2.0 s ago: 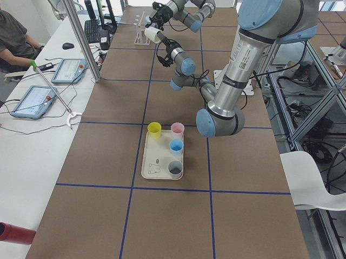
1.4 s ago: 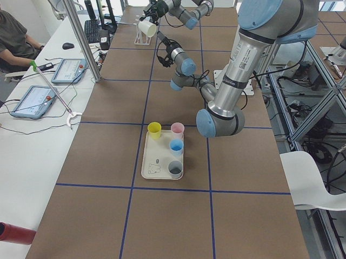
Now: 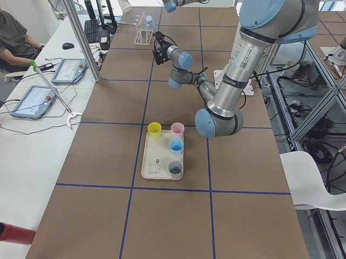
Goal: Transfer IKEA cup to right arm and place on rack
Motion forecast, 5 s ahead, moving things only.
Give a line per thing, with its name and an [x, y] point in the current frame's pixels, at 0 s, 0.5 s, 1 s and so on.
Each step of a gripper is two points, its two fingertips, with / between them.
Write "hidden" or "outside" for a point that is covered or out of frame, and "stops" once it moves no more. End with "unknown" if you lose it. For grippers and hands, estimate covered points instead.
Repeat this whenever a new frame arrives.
white cup: [124, 4] [128, 3] [132, 1] [133, 3] [134, 6] [134, 9] [135, 11] [136, 12] [137, 15] [137, 17] [138, 19]
robot's left gripper: [158, 48]/[154, 35] [158, 51]/[154, 38] [158, 52]/[154, 39] [158, 54]/[154, 41] [158, 56]/[154, 43] [158, 57]/[154, 44] stops
robot's right gripper: outside/[123, 2] [127, 1]/[130, 0] outside [129, 0]/outside [129, 4]/[132, 2] [130, 7]/[132, 5] [131, 9]/[134, 6] [132, 10]/[135, 7] [133, 11]/[135, 8] stops

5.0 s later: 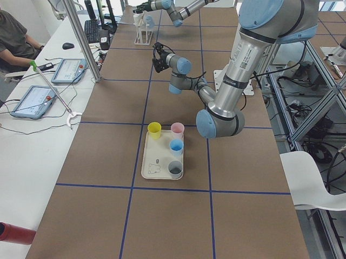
robot's left gripper: [158, 59]/[154, 46] [158, 59]/[154, 46] [158, 58]/[156, 43] [159, 63]/[158, 48] [149, 85]/[152, 70] [141, 108]/[148, 96] [139, 125]/[146, 113] [138, 131]/[145, 119] [144, 136]/[151, 124] [146, 139]/[153, 127] [148, 141]/[155, 130]
robot's right gripper: [134, 13]/[136, 10] [134, 12]/[137, 8] [134, 3]/outside outside outside/[148, 0] [145, 1]/[150, 8] [148, 5]/[152, 12] [148, 8]/[153, 16] stops

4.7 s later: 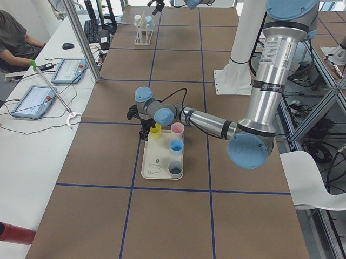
yellow cup: [155, 130] [155, 130] [155, 131] [156, 131] [151, 129] [142, 125] [131, 107] [132, 84] [133, 62] [136, 47] [141, 39]
robot's left gripper: [147, 139]/[154, 128] [148, 140]/[155, 130] [151, 138]/[153, 134] [152, 136]/[154, 134] [153, 134]/[153, 134] [141, 131]/[141, 130] [125, 107]/[125, 106] [128, 82]/[128, 82] [134, 65]/[134, 64] [140, 52]/[140, 51] [146, 43]/[145, 42]
robot's right gripper: [148, 9]/[153, 17] [148, 9]/[153, 17] [148, 9]/[153, 17] [148, 10]/[153, 17] [148, 10]/[153, 17] [148, 9]/[153, 17] [149, 8]/[153, 16] [149, 8]/[153, 16] [149, 8]/[154, 16] [151, 9]/[155, 18] [154, 13]/[158, 25]

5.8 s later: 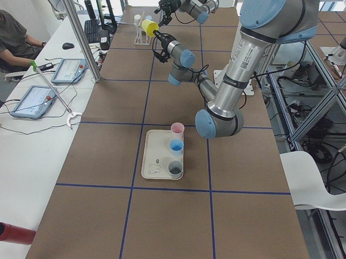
yellow cup: [150, 28] [153, 26] [157, 24] [159, 22] [161, 21] [162, 21] [161, 20] [156, 17] [151, 13] [148, 12] [144, 10]
robot's left gripper: [154, 32]/[154, 32] [160, 30]/[160, 29] [162, 28]/[162, 28] [164, 27]/[164, 26] [165, 25]/[165, 25] [166, 24]/[166, 24] [167, 24]/[166, 24] [170, 26]/[164, 21] [171, 29]/[163, 21] [170, 33]/[165, 23] [169, 37]/[165, 25]
robot's right gripper: [155, 16]/[159, 28] [156, 17]/[159, 28] [156, 17]/[160, 29] [156, 17]/[160, 29] [156, 17]/[160, 29] [156, 17]/[159, 29] [155, 20]/[158, 28] [154, 18]/[157, 27] [145, 11]/[148, 20] [140, 12]/[142, 17] [137, 12]/[140, 11]

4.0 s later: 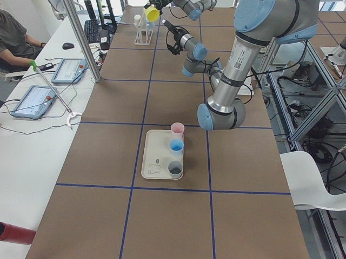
yellow cup: [151, 13] [148, 12] [145, 10] [143, 10] [143, 11] [144, 13] [145, 13] [146, 15] [147, 17] stops
robot's left gripper: [171, 29]/[163, 21] [170, 33]/[164, 22] [169, 36]/[165, 25] [168, 39]/[165, 26] [168, 39]/[165, 27] [169, 40]/[165, 27] stops
robot's right gripper: [146, 12]/[149, 20] [140, 12]/[142, 17] [137, 12]/[140, 12] [140, 12]/[144, 9] [140, 17]/[142, 13] [139, 17]/[142, 12] [141, 17]/[143, 12] [143, 18]/[145, 14] [144, 21]/[146, 16] stops

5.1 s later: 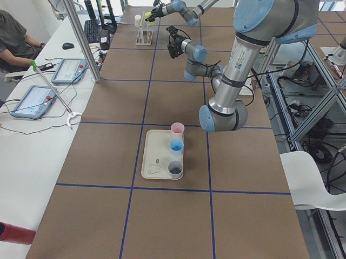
robot's left gripper: [171, 41]/[167, 29] [172, 42]/[168, 29] [172, 42]/[168, 29] [172, 41]/[168, 29] [173, 39]/[169, 26] [169, 43]/[165, 29] [163, 60]/[160, 44] [158, 87]/[159, 70] [165, 127]/[169, 111] [166, 160]/[173, 145] [166, 176]/[173, 161]
robot's right gripper: [146, 22]/[148, 17] [146, 22]/[148, 17] [146, 22]/[148, 17] [146, 22]/[149, 16] [147, 17]/[149, 10] [151, 9]/[153, 4] [155, 12]/[156, 10] [154, 12]/[156, 15] [155, 16]/[159, 19] stops

